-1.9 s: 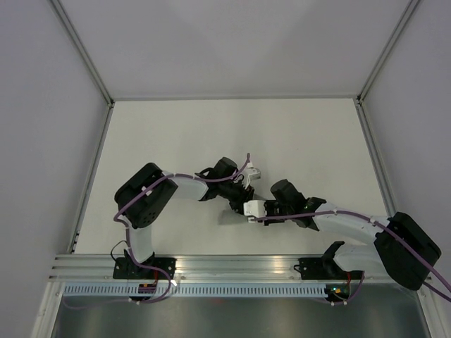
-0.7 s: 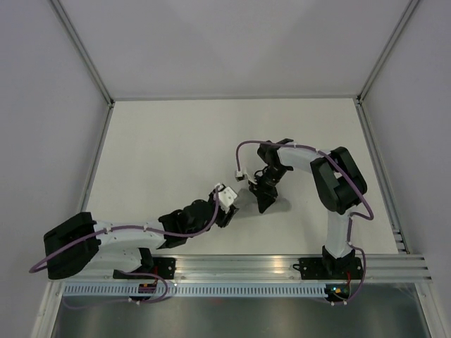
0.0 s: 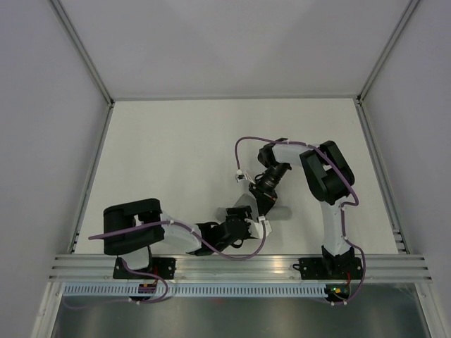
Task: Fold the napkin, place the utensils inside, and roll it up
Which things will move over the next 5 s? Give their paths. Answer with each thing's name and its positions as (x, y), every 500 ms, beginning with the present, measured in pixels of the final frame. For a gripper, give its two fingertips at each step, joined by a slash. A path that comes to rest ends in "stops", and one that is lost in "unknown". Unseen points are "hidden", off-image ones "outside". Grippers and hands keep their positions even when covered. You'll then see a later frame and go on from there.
grey cloth napkin: (254, 211) (256, 211) (258, 208) (258, 206) (257, 206) (257, 206) (257, 206) (256, 206) (253, 194) (258, 166) (257, 155)
robot's left gripper: (245, 206)/(250, 221) (251, 215)/(251, 216) (252, 213)/(253, 213) (253, 211)/(253, 211) (255, 210)/(256, 210) (257, 210)/(257, 210) (256, 209)/(257, 210) (247, 193)/(253, 198) (220, 148)/(229, 152) (212, 147)/(222, 152) (211, 150)/(220, 156)
robot's right gripper: (260, 217)/(260, 216) (261, 217)/(261, 215) (264, 208)/(265, 199) (279, 192)/(283, 180) (273, 210)/(276, 192) (266, 218)/(265, 199) (261, 213)/(260, 200) (260, 209)/(259, 204) (254, 200)/(254, 195) (254, 169)/(257, 166) (254, 159)/(258, 157)

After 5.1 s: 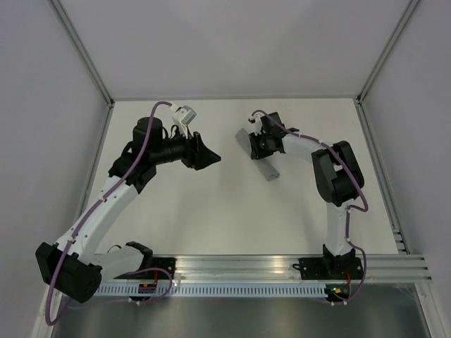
grey cloth napkin: (257, 154) (257, 149) (258, 149) (260, 149) (261, 150) (262, 150) (263, 149) (265, 149) stops
robot's left gripper: (212, 151)/(220, 157) (212, 153)/(220, 158) (214, 154)/(222, 160) (215, 155)/(222, 160) (215, 156)/(223, 161) (216, 157)/(224, 162) (217, 159)/(225, 164) stops
robot's right gripper: (254, 158)/(258, 156) (253, 151)/(258, 150) (250, 151)/(260, 149) (252, 151)/(262, 149) (254, 151)/(263, 150) (257, 150)/(263, 150) (259, 148)/(265, 148) (263, 148)/(268, 148) (263, 148)/(269, 148) (269, 148)/(271, 149) (270, 148)/(274, 148)

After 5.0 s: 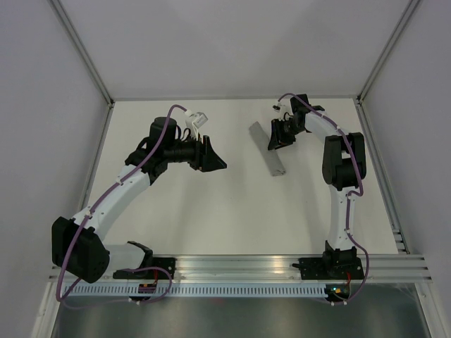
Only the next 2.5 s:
robot's left gripper: (219, 162)/(226, 165) (219, 162)/(226, 166) (220, 162)/(226, 166) (210, 153)/(220, 157) (194, 148)/(206, 153) (191, 151)/(204, 156)
robot's right gripper: (270, 148)/(274, 148) (270, 147)/(275, 146) (268, 141)/(274, 141) (285, 122)/(292, 121) (316, 128)/(328, 126) (318, 135)/(330, 133)

